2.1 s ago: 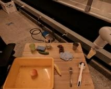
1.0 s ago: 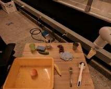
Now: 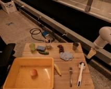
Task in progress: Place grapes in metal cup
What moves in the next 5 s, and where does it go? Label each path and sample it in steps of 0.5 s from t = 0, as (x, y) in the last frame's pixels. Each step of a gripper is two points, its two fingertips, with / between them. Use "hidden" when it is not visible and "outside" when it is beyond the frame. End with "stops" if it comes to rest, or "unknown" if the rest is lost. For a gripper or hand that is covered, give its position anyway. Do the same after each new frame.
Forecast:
robot's right gripper: (88, 58)/(92, 50) (84, 55)/(87, 45) (74, 51)/(76, 41) (67, 48)/(68, 39) (66, 48)/(68, 39) (62, 50)/(64, 41) (60, 52)/(63, 44) (59, 51)/(62, 44) (59, 53)/(62, 46) (59, 54)/(61, 48) (59, 52)/(60, 51)

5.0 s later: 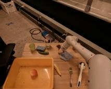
bunch of red grapes: (60, 49) (60, 49) (60, 49) (60, 49) (60, 49) (60, 49) (60, 47) (59, 46) (61, 44) (66, 41) (70, 40)
robot's right gripper: (59, 52)/(60, 51) (59, 52)/(59, 51) (59, 52)/(59, 51) (59, 52)/(59, 51) (59, 52)/(59, 51) (59, 52)/(59, 51) (59, 51)/(59, 50) (58, 45)/(59, 45) (61, 42)/(61, 41) (66, 38)/(66, 37) (71, 37)/(71, 36)

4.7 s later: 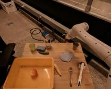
bunch of red grapes: (68, 39) (71, 40) (74, 41) (78, 41) (77, 43) (77, 44) (77, 44) (77, 43) (77, 43) (77, 44) (77, 44)
robot's right gripper: (67, 37)/(68, 37) (73, 36)/(73, 36) (77, 36)/(77, 36) (78, 38)/(79, 37) (78, 40)/(79, 39) (77, 41)/(77, 41) (77, 42)/(77, 41) (75, 41)/(77, 39) (74, 43)/(80, 37) stops

